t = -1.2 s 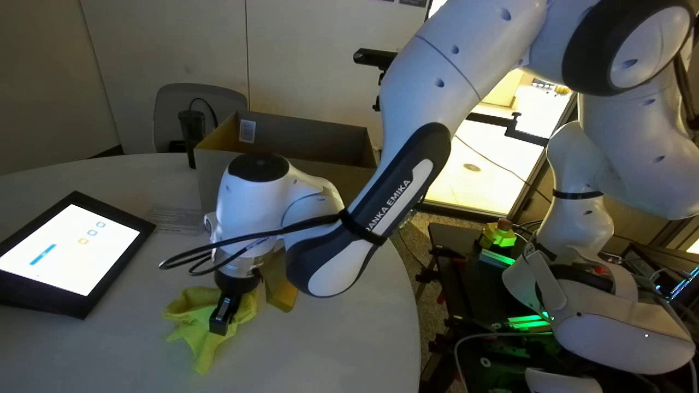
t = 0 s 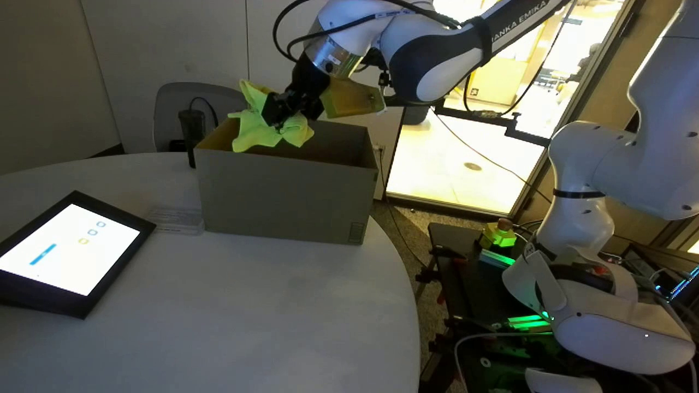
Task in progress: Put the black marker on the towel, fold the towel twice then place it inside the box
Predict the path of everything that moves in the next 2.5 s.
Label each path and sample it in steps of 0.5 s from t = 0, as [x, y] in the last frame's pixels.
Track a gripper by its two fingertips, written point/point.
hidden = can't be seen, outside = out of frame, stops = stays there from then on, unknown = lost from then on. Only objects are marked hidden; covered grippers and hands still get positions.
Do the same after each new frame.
yellow-green towel: [269, 120] [306, 110] [327, 116] hidden hidden hidden
gripper: [285, 130]/[275, 131] [319, 111]/[309, 111] [342, 126]/[328, 126] [354, 132]/[323, 133] [343, 126]/[309, 127] [355, 127]/[320, 130]

